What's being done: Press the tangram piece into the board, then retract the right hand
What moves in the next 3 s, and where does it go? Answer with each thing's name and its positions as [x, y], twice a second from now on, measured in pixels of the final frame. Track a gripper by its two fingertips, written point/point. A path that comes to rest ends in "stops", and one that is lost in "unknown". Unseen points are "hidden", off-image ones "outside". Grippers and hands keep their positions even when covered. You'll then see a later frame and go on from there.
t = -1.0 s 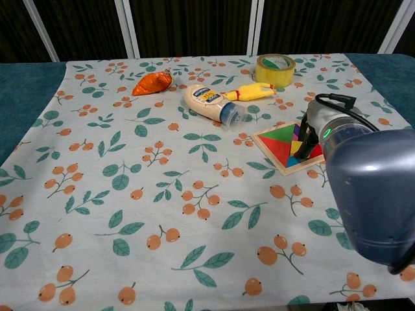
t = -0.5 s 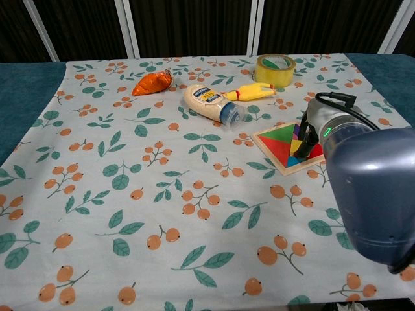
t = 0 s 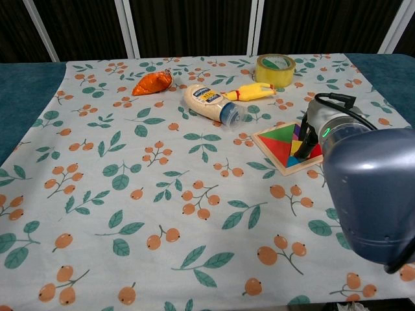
black two-finger gripper: [299, 159]/[301, 139] [296, 159]/[299, 139] [298, 160]/[299, 138] [296, 157]/[298, 133] [317, 137]/[319, 92] [390, 105]/[396, 22] outside

